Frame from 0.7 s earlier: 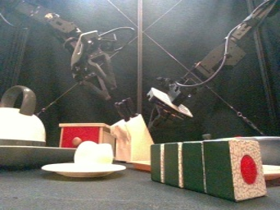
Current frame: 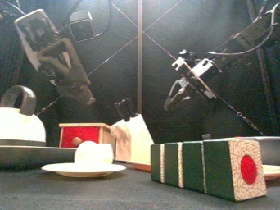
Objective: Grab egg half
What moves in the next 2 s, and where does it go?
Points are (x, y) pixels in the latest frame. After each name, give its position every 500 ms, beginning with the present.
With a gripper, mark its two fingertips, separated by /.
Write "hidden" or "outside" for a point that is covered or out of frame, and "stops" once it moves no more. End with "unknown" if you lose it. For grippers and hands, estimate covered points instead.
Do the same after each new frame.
left gripper: (89, 104)/(93, 100) (64, 134)/(85, 134) (70, 154)/(91, 146) (74, 162)/(94, 151) (77, 168)/(96, 157)
right gripper: (165, 108)/(168, 110) (176, 109)/(179, 110) (178, 109)/(181, 110) stops

